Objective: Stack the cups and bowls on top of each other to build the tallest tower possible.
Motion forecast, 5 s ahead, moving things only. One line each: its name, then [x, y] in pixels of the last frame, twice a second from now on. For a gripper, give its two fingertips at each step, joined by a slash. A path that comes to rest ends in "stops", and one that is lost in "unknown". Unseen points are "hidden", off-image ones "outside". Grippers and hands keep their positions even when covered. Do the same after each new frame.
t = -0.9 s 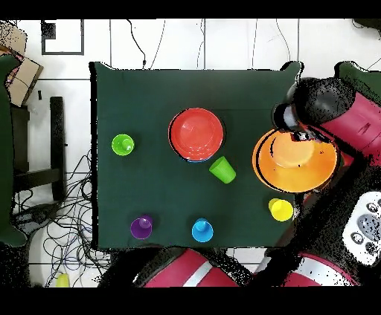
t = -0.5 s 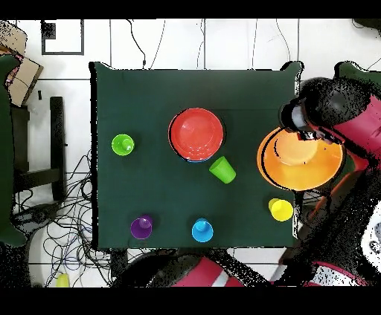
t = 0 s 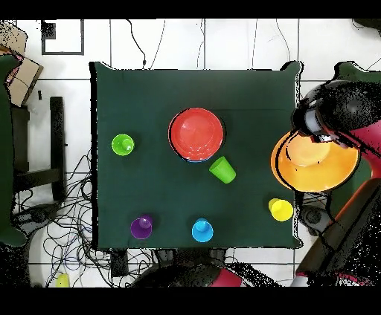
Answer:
orange bowl: [315, 159] [310, 156] [308, 153] [305, 151] [301, 149] [293, 146] [287, 143] [281, 142] [278, 141] [274, 139] [268, 137]
gripper: [315, 124]/[315, 124] [310, 121]/[310, 121] [307, 120]/[307, 120] [304, 118]/[304, 118] [298, 115]/[298, 115] [290, 112]/[290, 112] [283, 110]/[283, 110] [277, 108]/[277, 108] [272, 108]/[272, 108] [266, 106]/[266, 106] [260, 104]/[260, 104]

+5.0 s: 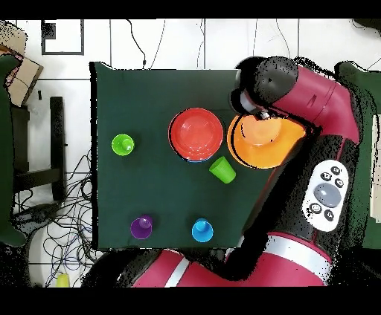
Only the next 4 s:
orange bowl: [268, 137] [268, 133] [267, 128] [263, 124] [259, 121] [255, 119] [254, 120] [255, 123] [258, 125]
gripper: [261, 105]/[261, 105] [260, 101]/[260, 101] [261, 94]/[261, 94] [255, 92]/[255, 92] [250, 87]/[250, 87] [244, 90]/[244, 90] [242, 89]/[242, 89] [245, 94]/[245, 94] [252, 94]/[252, 94]

